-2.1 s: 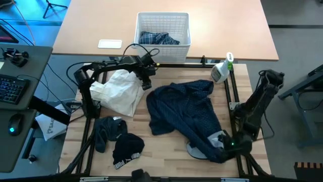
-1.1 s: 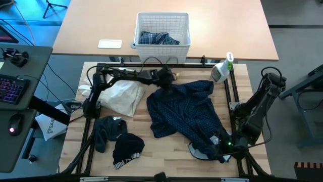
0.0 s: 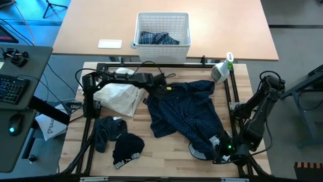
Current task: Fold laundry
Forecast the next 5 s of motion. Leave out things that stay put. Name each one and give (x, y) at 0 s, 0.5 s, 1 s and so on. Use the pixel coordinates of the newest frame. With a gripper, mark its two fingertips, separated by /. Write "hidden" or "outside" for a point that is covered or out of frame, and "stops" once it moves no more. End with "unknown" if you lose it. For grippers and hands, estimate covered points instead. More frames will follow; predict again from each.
navy dotted shirt: (186, 115) (186, 115) (185, 112) (184, 110) (184, 109) (184, 109) (183, 110) (181, 113) (179, 116) (177, 118) (177, 120)
robot's left gripper: (160, 95)/(158, 99) (162, 94)/(162, 94) (160, 74)/(160, 74) (147, 70)/(147, 71) (148, 89)/(147, 92) (153, 120)/(150, 124) (150, 124)/(149, 126) (135, 99)/(135, 99) (119, 87)/(119, 87) (118, 84)/(118, 84) (121, 86)/(121, 86)
robot's right gripper: (211, 154)/(211, 154) (211, 154)/(211, 154) (211, 154)/(211, 154) (210, 153)/(210, 153) (204, 149)/(204, 149) (206, 144)/(206, 144) (202, 155)/(202, 155) (205, 180)/(205, 180) outside/(202, 181) (197, 157)/(201, 155) (178, 145)/(178, 140)

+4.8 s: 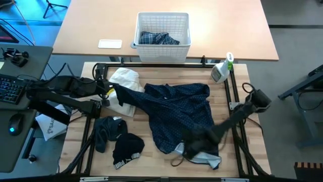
navy dotted shirt: (178, 120) (177, 121) (180, 134) (180, 134) (181, 134) (181, 131) (177, 124) (173, 120) (169, 118) (166, 116) (165, 117)
robot's left gripper: (119, 85)/(119, 85) (122, 87)/(122, 87) (122, 88)/(122, 88) (123, 96)/(123, 96) (125, 94)/(125, 94) (128, 89)/(128, 89) (122, 75)/(122, 75) (122, 76)/(122, 76) (119, 66)/(119, 66) (113, 64)/(113, 64) (113, 70)/(116, 71)
robot's right gripper: (184, 144)/(185, 140) (181, 159)/(181, 157) outside (189, 130)/(193, 128) (182, 111)/(181, 106) (188, 93)/(188, 92) (197, 74)/(197, 74) (195, 88)/(197, 83) (201, 87)/(202, 86) (195, 75)/(195, 75) (185, 82)/(187, 80)

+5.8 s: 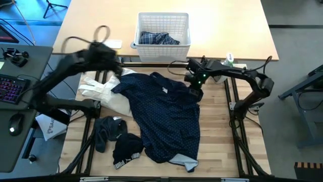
navy dotted shirt: (165, 118) (165, 119) (165, 120) (165, 120) (165, 107) (165, 101) (166, 103) (166, 103) (166, 103) (167, 104) (170, 106)
robot's left gripper: (122, 64)/(125, 66) (140, 74)/(143, 77) (141, 80)/(143, 84) (137, 80)/(137, 80) (129, 61)/(129, 61) (133, 62)/(135, 64) (135, 68)/(138, 72) (131, 91)/(134, 96) (126, 115)/(128, 120) (130, 128)/(132, 133) (132, 126)/(134, 131)
robot's right gripper: (189, 92)/(189, 92) (192, 105)/(192, 105) (191, 105)/(191, 105) (194, 100)/(194, 100) (207, 63)/(207, 63) (205, 59)/(207, 57) (190, 92)/(190, 89) (195, 137)/(194, 133) (198, 141)/(201, 138) (197, 143)/(197, 143) (209, 151)/(209, 151)

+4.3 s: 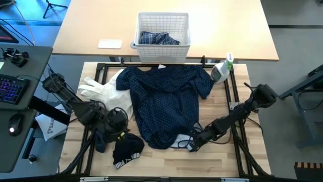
navy dotted shirt: (166, 103) (169, 105) (172, 109) (174, 111) (174, 113) (174, 114) (174, 115) (174, 115) stops
robot's right gripper: (194, 144)/(197, 142) (205, 137)/(205, 137) (219, 153)/(219, 149) (193, 156)/(193, 151) (188, 161)/(188, 161) (189, 172)/(187, 167) (193, 162)/(193, 159) (197, 174)/(197, 173) (195, 163)/(195, 159) (196, 172)/(196, 172) (192, 179)/(191, 176)

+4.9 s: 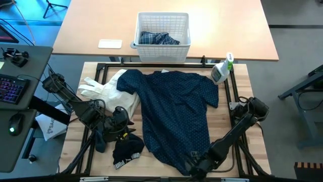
navy dotted shirt: (175, 117) (175, 117) (175, 117) (175, 117) (175, 117) (175, 117) (175, 119) (176, 121) (176, 122) stops
robot's left gripper: (134, 125)/(135, 130) (135, 125)/(137, 130) (141, 101)/(144, 106) (142, 81)/(146, 85) (150, 78)/(153, 81) (147, 75)/(151, 78) (155, 85)/(156, 85) (156, 99)/(156, 100) (152, 102)/(152, 105) (146, 91)/(147, 96) (152, 86)/(153, 91)
robot's right gripper: (193, 178)/(193, 177) (188, 148)/(188, 143) (198, 108)/(202, 105) (185, 98)/(188, 94) (184, 91)/(186, 88) (186, 92)/(188, 89) (185, 92)/(187, 89) (182, 92)/(185, 90) (170, 83)/(175, 80) (173, 83)/(176, 81) (186, 99)/(187, 98)

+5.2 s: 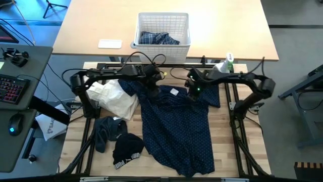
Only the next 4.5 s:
navy dotted shirt: (176, 124) (176, 124) (176, 124) (175, 120) (172, 113) (172, 113) stops
robot's left gripper: (157, 88)/(160, 91) (156, 94)/(160, 97) (158, 97)/(158, 97) (155, 83)/(155, 84) (148, 57)/(148, 57) (149, 71)/(149, 71) (146, 63)/(146, 63) (130, 63)/(134, 66) (146, 72)/(149, 75) (164, 72)/(166, 76)
robot's right gripper: (186, 100)/(187, 99) (186, 96)/(187, 95) (184, 97)/(187, 95) (183, 91)/(183, 91) (189, 59)/(189, 59) (181, 75)/(181, 75) (185, 61)/(185, 61) (193, 76)/(198, 73) (201, 93)/(204, 91) (201, 83)/(201, 83)

